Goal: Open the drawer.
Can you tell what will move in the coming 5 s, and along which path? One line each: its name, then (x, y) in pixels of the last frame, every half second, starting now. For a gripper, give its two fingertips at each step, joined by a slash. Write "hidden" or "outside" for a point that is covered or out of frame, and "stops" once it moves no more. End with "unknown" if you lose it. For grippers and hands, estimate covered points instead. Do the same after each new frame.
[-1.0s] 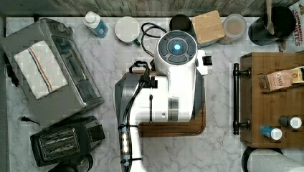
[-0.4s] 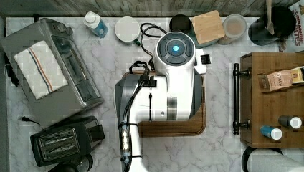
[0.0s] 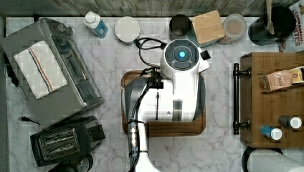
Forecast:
wooden drawer with black handle: (276, 99) (276, 99) (276, 99) (276, 99) (276, 99) (276, 99) (276, 99) (276, 99) (276, 99) (270, 99) (259, 99)
gripper: (185, 84)/(163, 75) (204, 84)/(182, 81) (226, 90)/(204, 88) (240, 92)/(217, 91) (247, 93)/(224, 91) (251, 91)/(228, 89) (245, 98)/(225, 94) (240, 100)/(221, 97) (239, 98)/(219, 96) (233, 99)/(214, 98) (222, 98)/(202, 95)

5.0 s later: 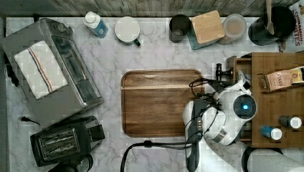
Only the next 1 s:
wooden drawer with black handle: (259, 99) (238, 99) (228, 99)
gripper: (222, 98)/(202, 95) (198, 97)/(178, 96) (190, 97)/(171, 97)

